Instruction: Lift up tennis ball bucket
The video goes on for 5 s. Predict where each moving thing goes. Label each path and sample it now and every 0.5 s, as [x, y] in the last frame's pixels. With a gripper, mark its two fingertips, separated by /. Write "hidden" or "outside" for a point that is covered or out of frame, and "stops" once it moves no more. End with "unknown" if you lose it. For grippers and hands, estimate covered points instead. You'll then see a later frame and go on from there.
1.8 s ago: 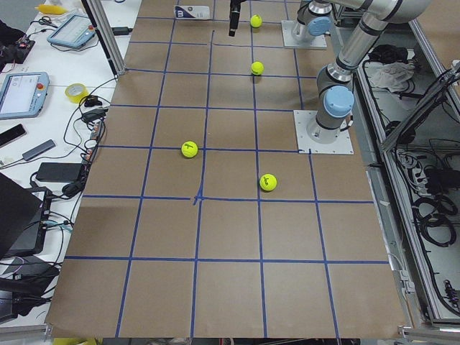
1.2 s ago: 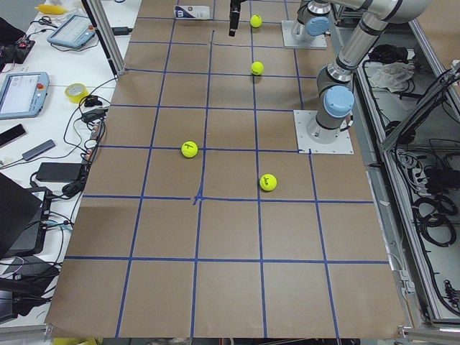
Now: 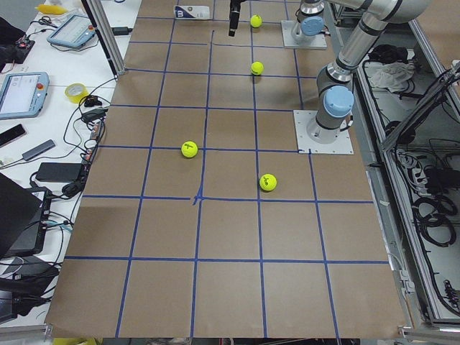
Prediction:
clear tennis ball can with white label: [192, 12] [192, 12] [192, 12] [192, 12] [192, 12] [192, 12] [192, 12] [191, 11] [191, 10] [188, 22] [186, 41]
robot's right gripper: outside outside [178, 5]/outside [179, 14]/[181, 6] [179, 19]/[180, 11] [179, 21]/[179, 13] [179, 20]/[180, 14] [177, 15]/[177, 9] [177, 17]/[175, 10] [180, 33]/[174, 27] [183, 54]/[172, 48]

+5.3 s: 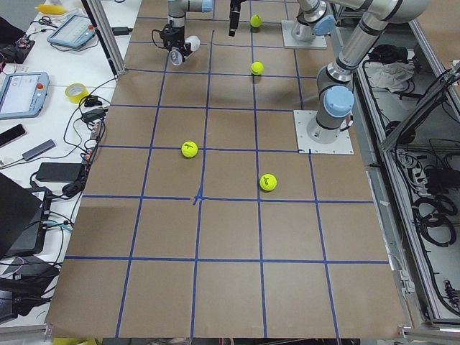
clear tennis ball can with white label: [184, 50] [185, 61] [186, 68] [188, 71] [190, 75] [191, 76] [191, 76] hidden hidden [191, 76] hidden
robot's left gripper: [231, 37]/[231, 23] [231, 37]/[232, 23] [232, 37]/[232, 23] [232, 38]/[232, 24] [231, 38]/[231, 24] [221, 46]/[221, 28] [197, 68]/[197, 49] [186, 87]/[188, 69] [187, 94]/[188, 76] [191, 90]/[191, 77] [190, 77]/[189, 74]
robot's right gripper: [184, 64]/[172, 60] [188, 75]/[175, 72] [192, 81]/[178, 79] [196, 84]/[179, 82] [190, 75]/[173, 72] [183, 46]/[168, 42] [190, 18]/[177, 12] outside outside outside outside

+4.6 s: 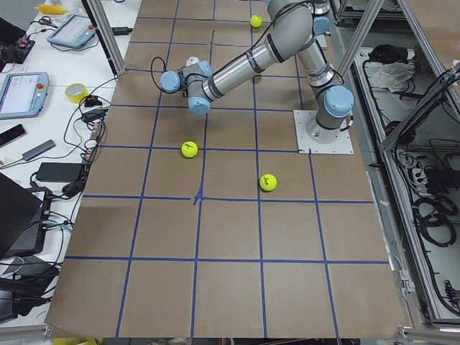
clear tennis ball can with white label: [191, 76] hidden hidden [181, 56] [183, 64] [184, 68] [185, 70] [187, 70] [185, 69] stops
robot's left gripper: [191, 89]/[191, 77] [189, 75]/[189, 72] [187, 51]/[186, 50] [181, 46]/[181, 45] [186, 51]/[187, 50] [188, 56]/[189, 55] [188, 56]/[189, 56] [190, 57]/[191, 56] [188, 56]/[192, 49] [184, 38]/[190, 28] [205, 28]/[211, 18]

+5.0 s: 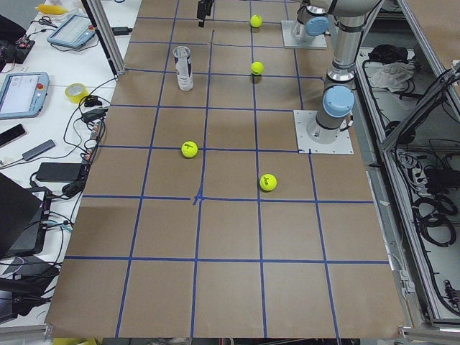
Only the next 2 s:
robot's left gripper: [205, 28]/[210, 18] [215, 33]/[219, 21] [218, 41]/[220, 26] [225, 43]/[226, 27] [219, 41]/[220, 26]

